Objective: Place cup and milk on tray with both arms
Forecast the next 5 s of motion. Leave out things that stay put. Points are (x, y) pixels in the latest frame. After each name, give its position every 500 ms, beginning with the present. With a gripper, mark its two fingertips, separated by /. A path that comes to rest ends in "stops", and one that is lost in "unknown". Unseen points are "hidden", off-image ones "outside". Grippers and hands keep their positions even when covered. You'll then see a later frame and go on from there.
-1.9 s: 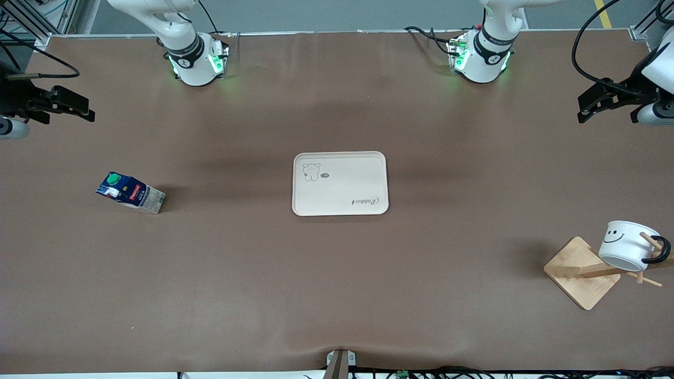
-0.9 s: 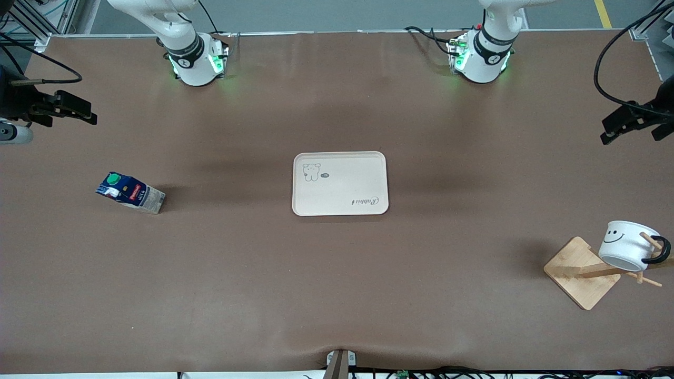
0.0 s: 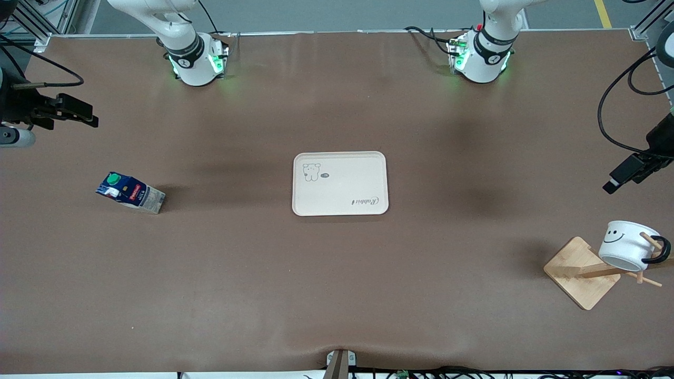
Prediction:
white smiley mug: (631, 245) (631, 245) (631, 245) (631, 245) (631, 246) (631, 248) (631, 248) (631, 248) (611, 236) (557, 210) (495, 188)
robot's left gripper: (609, 191)/(633, 181) (612, 204)/(636, 194) (620, 219)/(644, 209) (623, 230)/(640, 223) (626, 234)/(641, 228) (624, 237)/(638, 231) (617, 241)/(627, 238) (614, 242)/(617, 242) (600, 230)/(602, 230) (552, 201)/(554, 201) (482, 177)/(485, 176)
robot's right gripper: (58, 126)/(99, 124) (59, 130)/(99, 128) (58, 130)/(99, 128) (58, 130)/(99, 128) (59, 131)/(100, 129) (61, 133)/(102, 130) (62, 134)/(102, 132) (61, 134)/(101, 132) (59, 136)/(99, 134) stops

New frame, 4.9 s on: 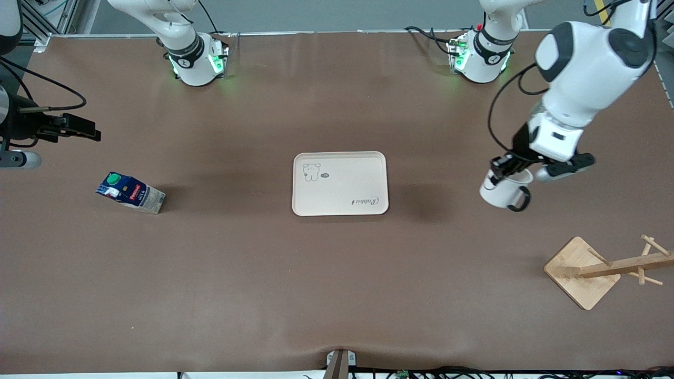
white smiley mug: (504, 191) (440, 171) (397, 162) hidden hidden hidden hidden hidden (372, 163) stops
blue milk carton: (132, 193) (132, 193) (132, 193) (132, 193) (132, 193) (132, 193) (132, 193) (134, 188) (138, 180) (148, 168) (176, 160)
robot's left gripper: (493, 181)/(495, 180) (430, 161)/(432, 160) (386, 153)/(388, 152) (365, 161)/(368, 159) (358, 165)/(360, 163) (358, 169)/(364, 164) (352, 177)/(373, 161) (375, 187)/(401, 168) (434, 196)/(466, 178) (499, 196)/(537, 182) (543, 180)/(588, 169)
robot's right gripper: (62, 139)/(101, 137) (72, 144)/(111, 142) (85, 166)/(120, 168) (94, 171)/(126, 175) (84, 171)/(114, 177) (91, 173)/(120, 181) (101, 181)/(129, 188) (115, 184)/(136, 190) (119, 176)/(138, 180) (123, 164)/(144, 166) (158, 155)/(181, 154)

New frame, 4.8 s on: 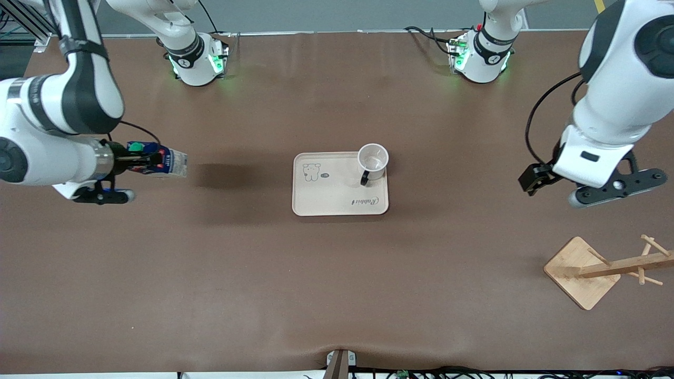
blue milk carton: (157, 160) (202, 161) (247, 162) (292, 172) (311, 178) stops
robot's left gripper: (530, 191)/(573, 179) (551, 169)/(598, 161) (591, 137)/(641, 133) (592, 118)/(641, 113) (589, 132)/(637, 128) (588, 140)/(635, 136) (584, 148)/(631, 145) (585, 141)/(632, 137) (580, 129)/(627, 126) stops
robot's right gripper: (137, 158)/(159, 158) (183, 152)/(206, 152) (231, 154)/(254, 155) (277, 163)/(299, 162) (299, 171)/(320, 169) (303, 170)/(323, 170) (300, 169)/(325, 169) (297, 168)/(327, 168) (297, 164)/(328, 164) (284, 159)/(317, 159) (236, 160)/(271, 165)

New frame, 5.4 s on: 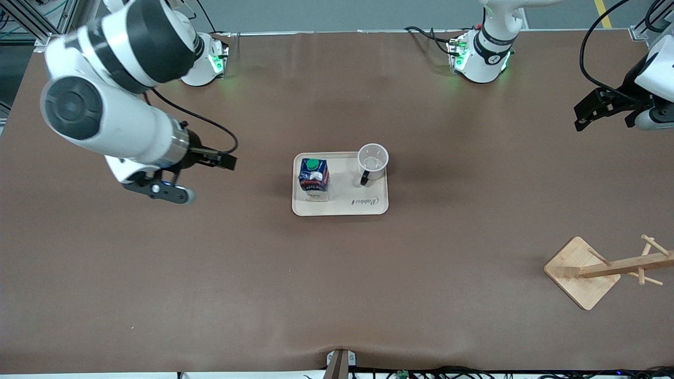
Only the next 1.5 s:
robot's right gripper: (194, 155)/(231, 164) (144, 153)/(182, 162) (80, 145)/(120, 148) (45, 140)/(88, 139)

